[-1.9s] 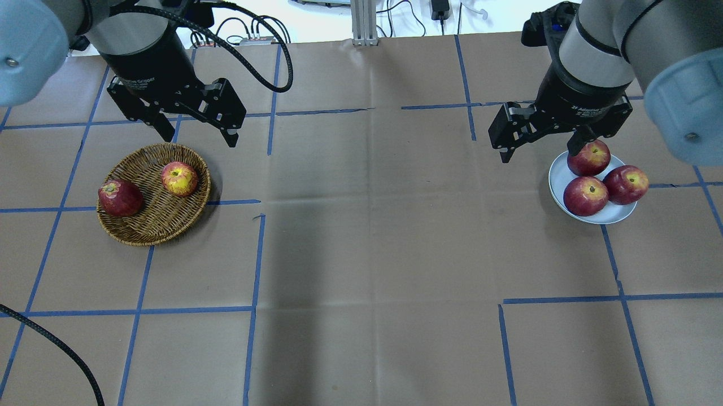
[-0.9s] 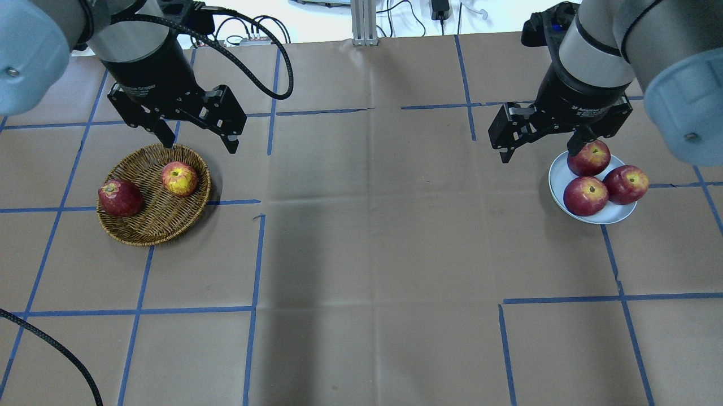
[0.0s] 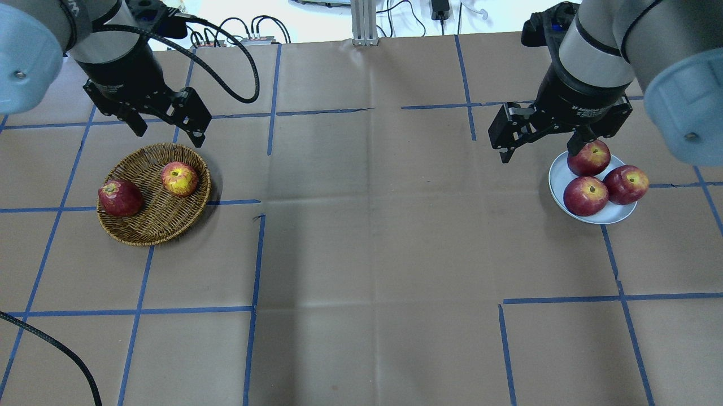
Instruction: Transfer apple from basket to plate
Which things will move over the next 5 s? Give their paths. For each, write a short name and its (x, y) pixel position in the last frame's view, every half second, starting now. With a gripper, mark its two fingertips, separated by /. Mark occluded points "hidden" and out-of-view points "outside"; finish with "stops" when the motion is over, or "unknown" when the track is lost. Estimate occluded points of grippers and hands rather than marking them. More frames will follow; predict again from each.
red-yellow apple: (179, 178) (179, 178) (179, 178) (179, 178) (179, 178) (178, 179) (176, 176) (173, 166) (203, 154) (282, 152) (336, 157)
robot's left gripper: (139, 132)/(194, 142) (121, 142)/(166, 152) (132, 157)/(172, 166) (139, 161)/(175, 171) (147, 166)/(181, 176) (156, 175)/(188, 184) (163, 178)/(189, 186) (161, 166)/(182, 172) (181, 149)/(206, 154) (262, 152)/(289, 154) (330, 154)/(355, 155)

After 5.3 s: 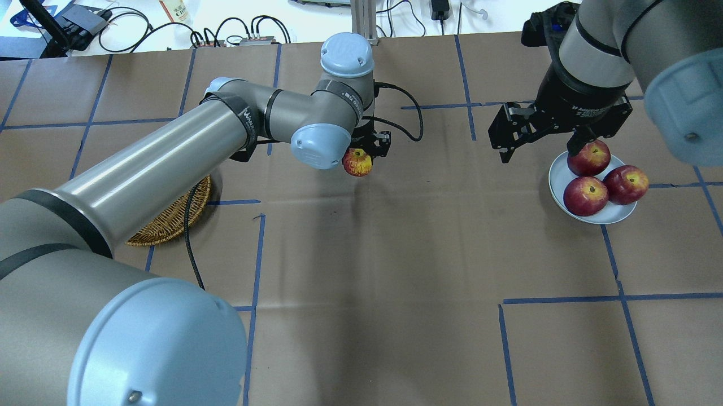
red-yellow apple: (357, 161) (361, 169) (364, 173) stops
robot's left gripper: (341, 161)/(365, 161) (345, 168)/(369, 168) (347, 174)/(371, 174) (350, 175)/(377, 176) (347, 175)/(381, 176) (322, 146)/(365, 148) (217, 119)/(270, 121) (142, 131)/(205, 134) (138, 138)/(202, 142) (142, 146)/(204, 150) (143, 146)/(205, 150)
robot's right gripper: (506, 157)/(568, 151) (506, 157)/(568, 151) (506, 157)/(568, 151) (506, 157)/(568, 151) (506, 157)/(568, 151) (506, 156)/(568, 151) (505, 155)/(567, 150) (494, 145)/(555, 142) (426, 135)/(483, 133) (368, 140)/(417, 140) (347, 153)/(390, 153)

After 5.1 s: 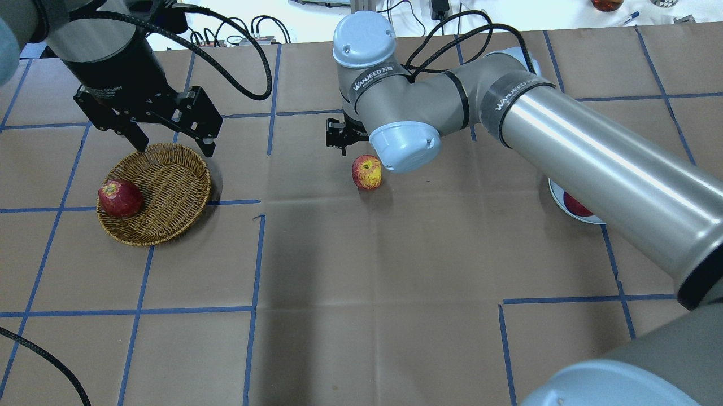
red-yellow apple: (367, 173) (367, 173) (367, 173) (369, 169) (385, 155) (464, 141) (598, 146) (620, 159) (619, 166) stops
robot's right gripper: (346, 154)/(388, 155) (350, 166)/(389, 166) (349, 177)/(387, 176) (356, 181)/(382, 180) (362, 156)/(388, 156) (455, 143)/(484, 140) (583, 154)/(612, 147) (607, 170)/(633, 164) (598, 178)/(623, 172) (598, 174)/(630, 167) (613, 143)/(658, 132)

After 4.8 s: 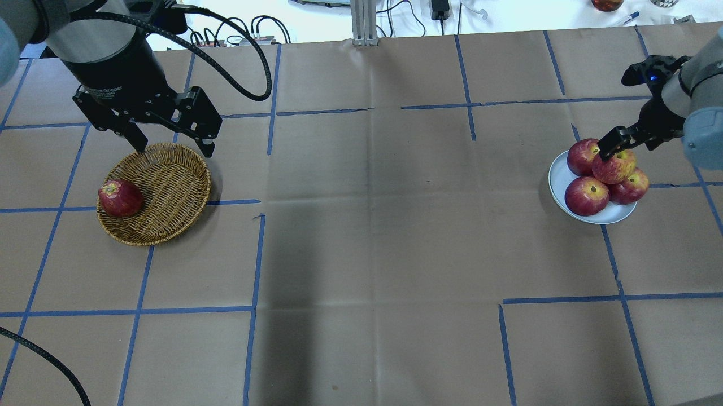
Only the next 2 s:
robot's right gripper: (604, 158)/(647, 148) (615, 119)/(664, 107) (560, 125)/(618, 117) (510, 147)/(572, 140) (506, 150)/(568, 143)

